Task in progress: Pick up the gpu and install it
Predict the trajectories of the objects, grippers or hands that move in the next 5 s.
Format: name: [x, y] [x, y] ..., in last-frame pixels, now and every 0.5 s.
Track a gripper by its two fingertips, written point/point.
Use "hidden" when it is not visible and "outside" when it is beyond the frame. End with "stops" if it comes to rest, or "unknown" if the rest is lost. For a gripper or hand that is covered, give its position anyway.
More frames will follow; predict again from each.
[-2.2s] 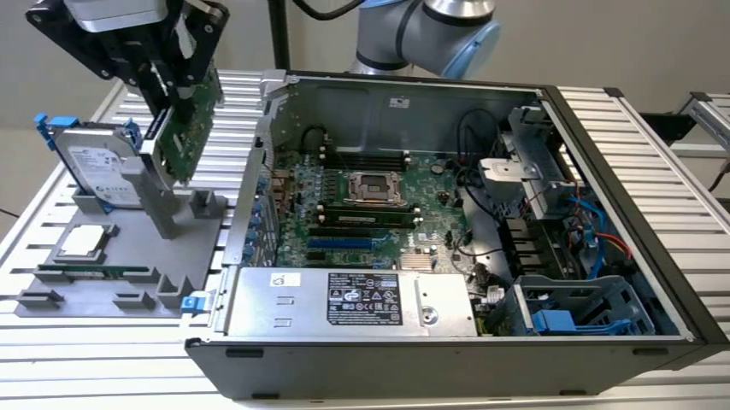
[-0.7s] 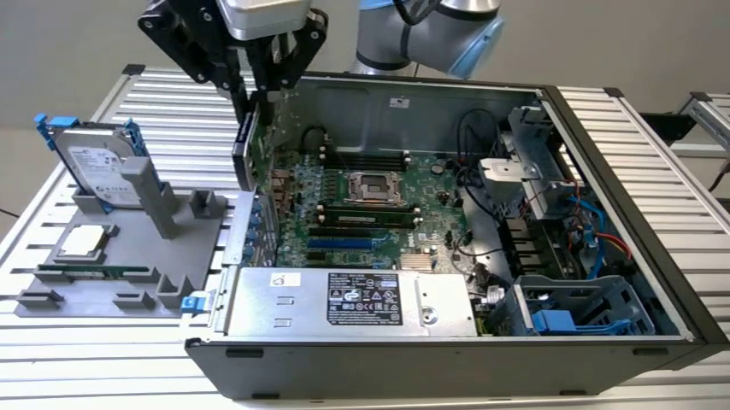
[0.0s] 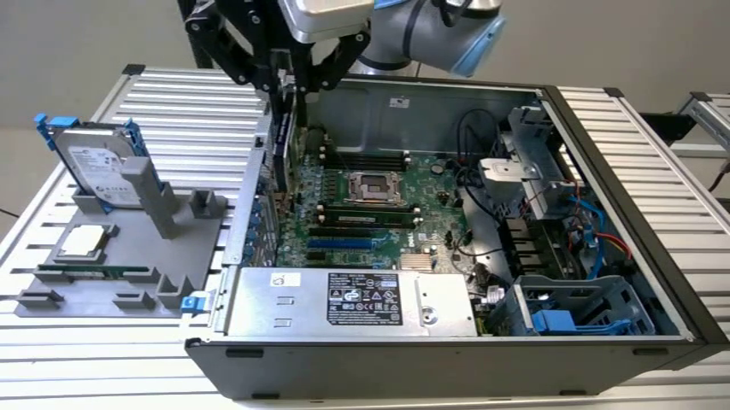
green graphics card with black cooler: [286, 130] [313, 131] [338, 133] [362, 134] [387, 135] [407, 136] stops
gripper: [296, 121]/[296, 121] [320, 123]/[320, 123] [344, 124]/[344, 124] [369, 125]/[369, 125] [392, 126]/[392, 126] [414, 127]/[414, 127] stops

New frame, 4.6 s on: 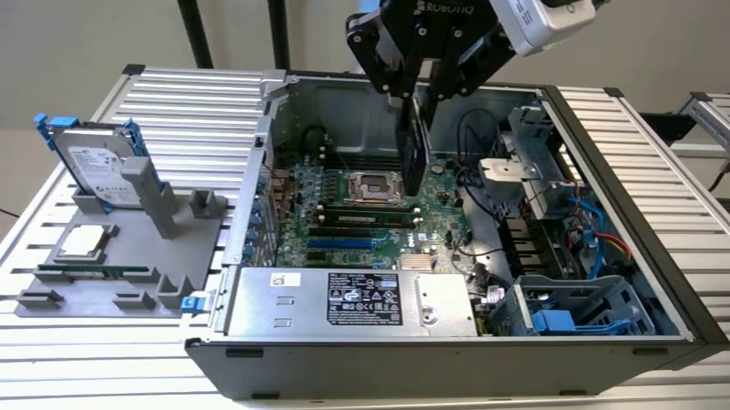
green graphics card with black cooler: [409, 136] [408, 134] [407, 134] [405, 132] [403, 131] [399, 130] [397, 129] [394, 129] [392, 128] stops

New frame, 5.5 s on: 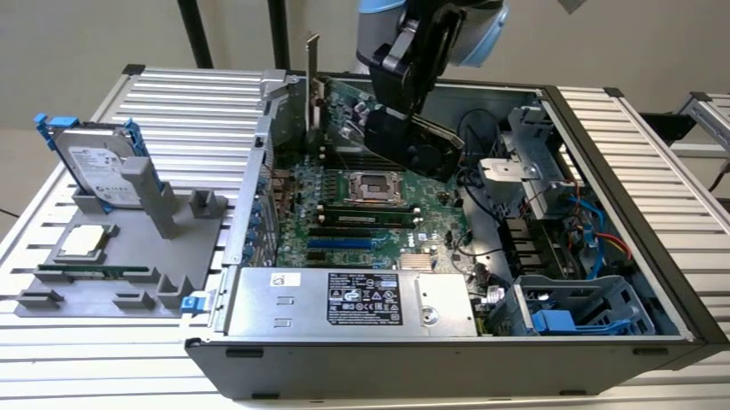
green graphics card with black cooler: [384, 128] [382, 128] [380, 129] [379, 131] [378, 132] [377, 134] [376, 137] [376, 140] [377, 143] [377, 147] [378, 150]

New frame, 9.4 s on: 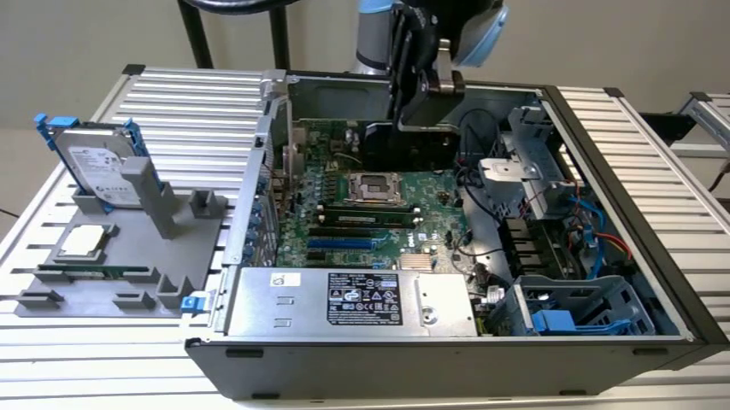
green graphics card with black cooler: [375, 146] [379, 149] [381, 153] [381, 157] [380, 160] [379, 160] [377, 157] stops
gripper: [398, 140]/[398, 140] [401, 144]/[401, 144] [402, 147]/[402, 147] [401, 153]/[401, 153] [400, 157]/[400, 157] [398, 157]/[398, 157] [395, 151]/[395, 151] stops

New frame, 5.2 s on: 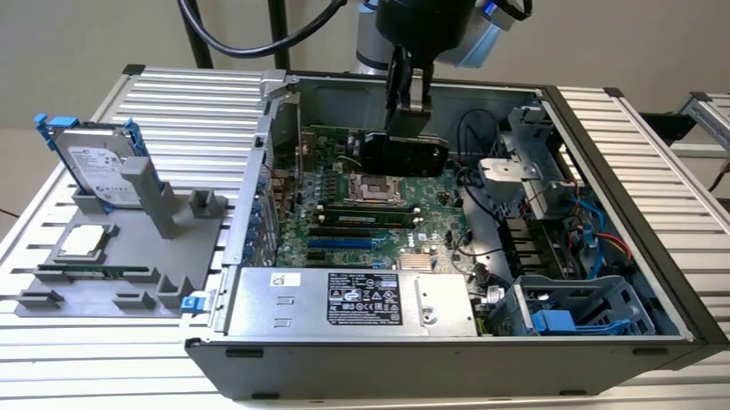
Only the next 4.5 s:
green graphics card with black cooler: [374, 153] [373, 157] [371, 160] [370, 164] [368, 167] [367, 170] [365, 174] [363, 178] [360, 184] [357, 190]
gripper: [393, 148]/[393, 148] [393, 153]/[393, 153] [391, 158]/[391, 158] [386, 162]/[386, 162] [384, 163]/[384, 163] [384, 163]/[384, 163] [383, 168]/[383, 168] [380, 174]/[380, 174] [377, 182]/[377, 182] [376, 189]/[376, 189]

